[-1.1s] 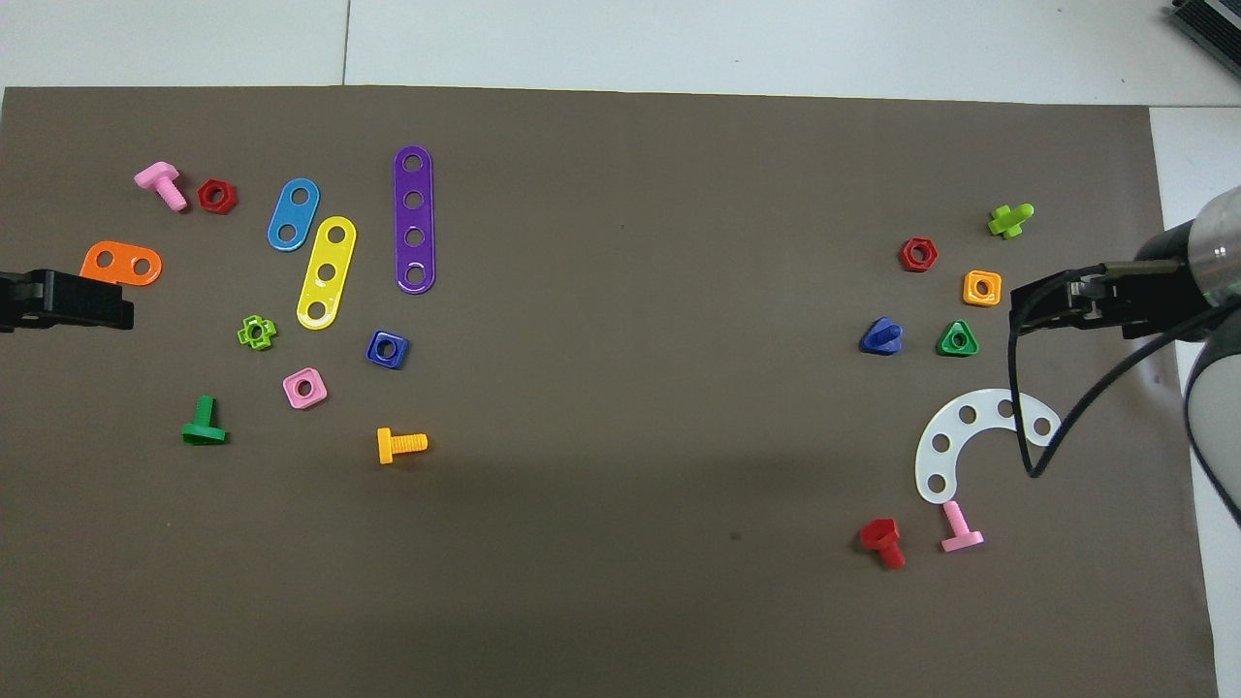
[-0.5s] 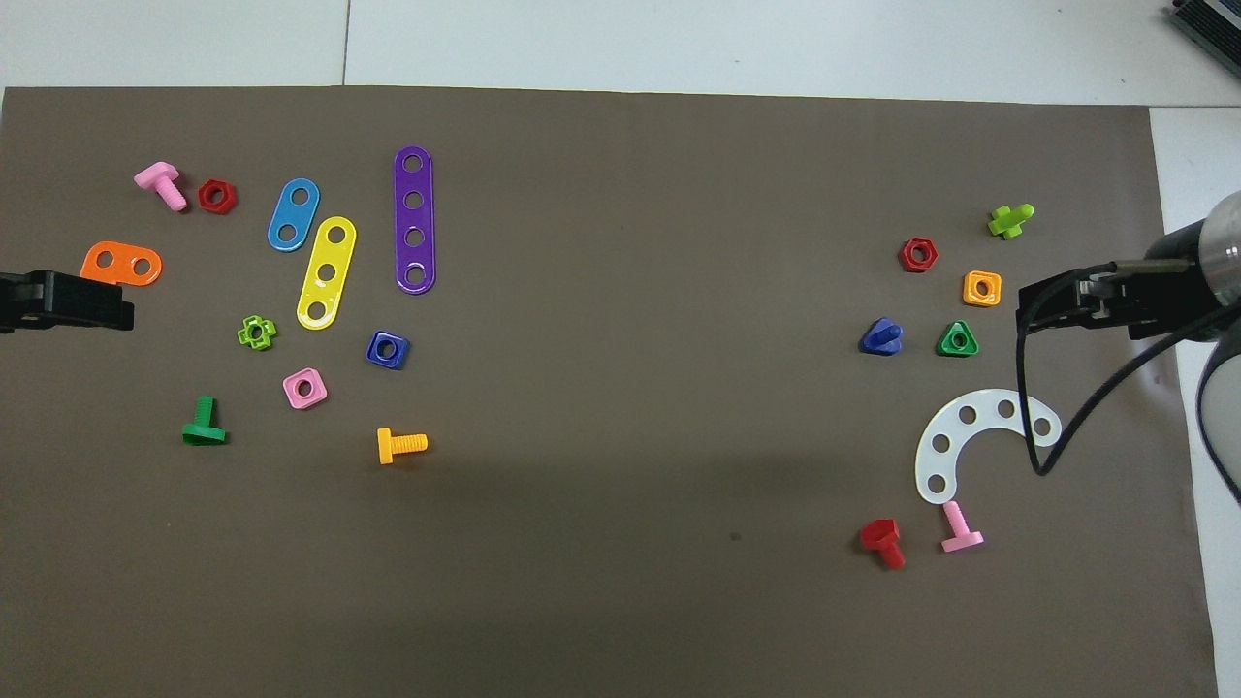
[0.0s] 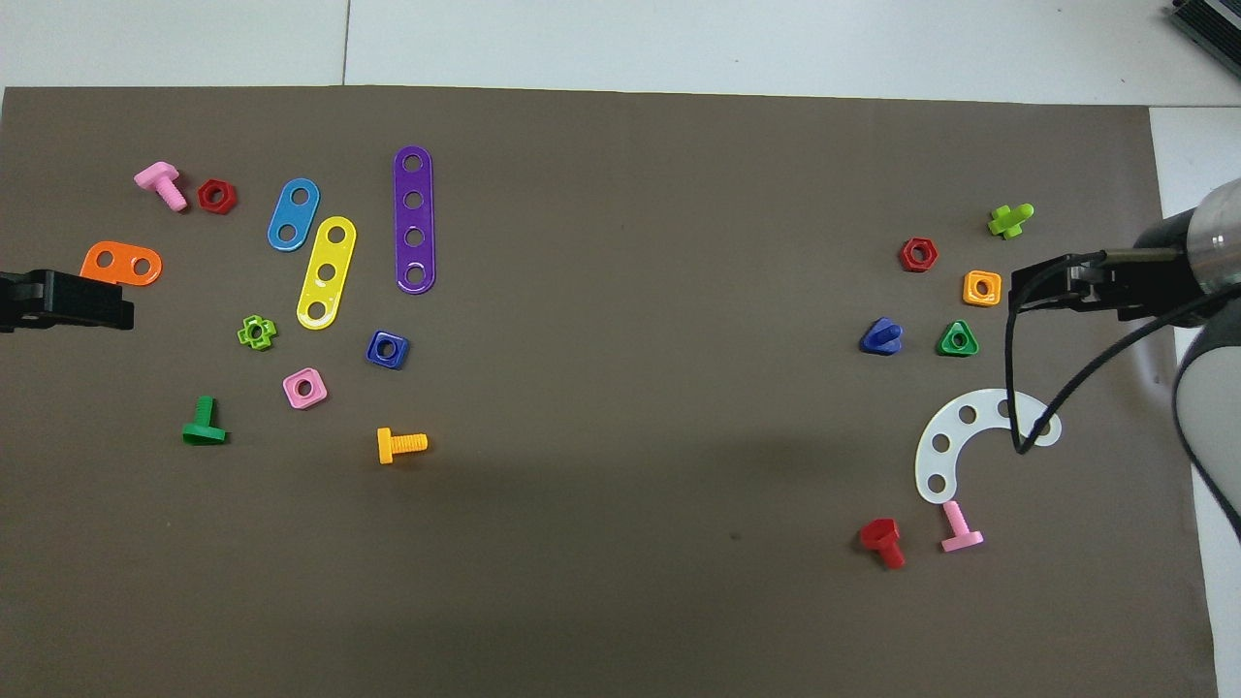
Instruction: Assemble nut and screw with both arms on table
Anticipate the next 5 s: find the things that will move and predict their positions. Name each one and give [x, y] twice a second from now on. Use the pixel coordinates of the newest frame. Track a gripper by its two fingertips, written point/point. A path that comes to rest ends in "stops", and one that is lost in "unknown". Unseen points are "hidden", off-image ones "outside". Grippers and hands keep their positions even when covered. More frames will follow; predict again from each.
blue triangular-head screw: [880, 337] [880, 337] [880, 337] [880, 337] [879, 337] [844, 331] [739, 323] [646, 345] hidden hidden [599, 374]
robot's left gripper: [117, 315]/[3, 319] [117, 315]/[3, 319] [124, 315]/[11, 318] [140, 330]/[29, 328] [222, 320]/[129, 316] [339, 300]/[268, 292] [390, 321]/[334, 308] [405, 334]/[355, 318] [411, 351]/[363, 332] [404, 357]/[366, 340] [399, 349]/[370, 337]
robot's right gripper: [1092, 299]/[994, 295] [995, 266]/[918, 263] [934, 303]/[870, 302] [918, 323]/[861, 323] [903, 327]/[871, 327] [879, 315]/[865, 314] [763, 311]/[748, 309] [645, 344]/[631, 341] [616, 366]/[599, 363] [643, 364]/[585, 352] [786, 305]/[707, 280]

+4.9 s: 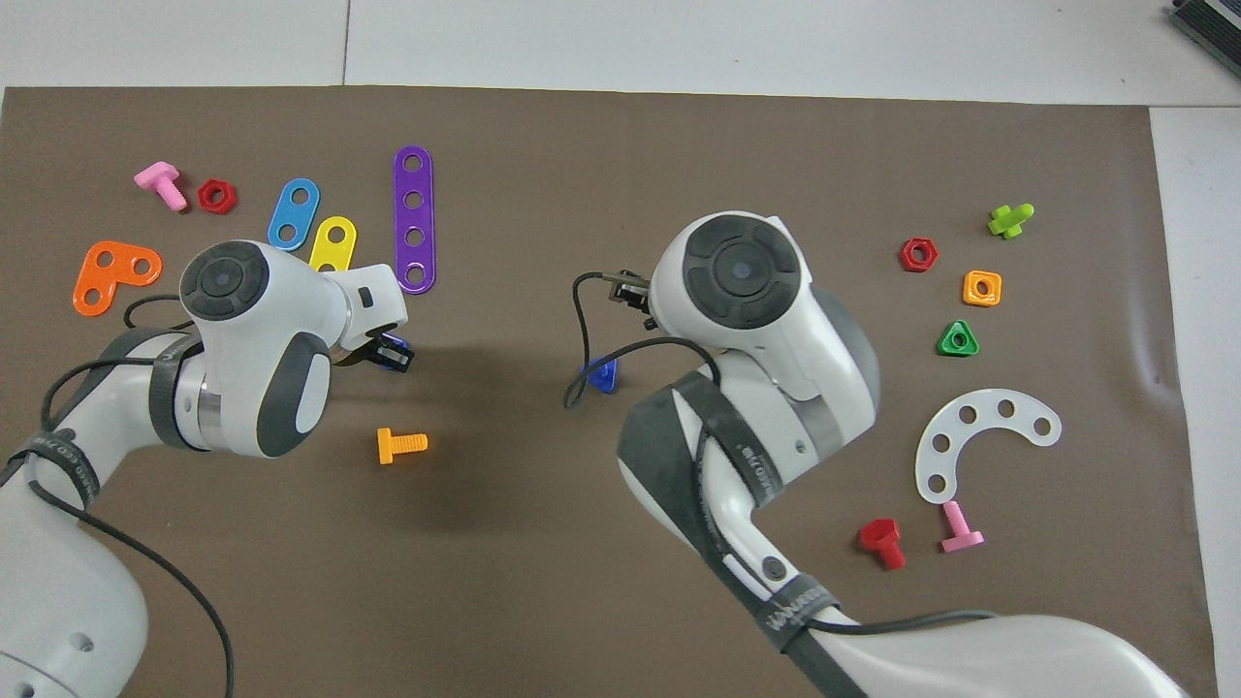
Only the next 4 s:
blue square nut: [392, 351] [475, 342] [574, 358] [596, 368] stops
robot's left gripper: [398, 355]/[370, 342] [481, 341]/[448, 338] [616, 364]/[581, 363] [621, 364]/[587, 363] [614, 367]/[580, 366] [614, 375]/[580, 374] [587, 322]/[514, 326] [284, 293]/[200, 292] [164, 344]/[65, 341]
robot's right gripper: [725, 321]/[650, 298] [957, 315]/[869, 291] [1101, 304]/[1003, 283] [1156, 292]/[1050, 270] [1154, 320]/[1045, 305] [1135, 323]/[1029, 310] stops

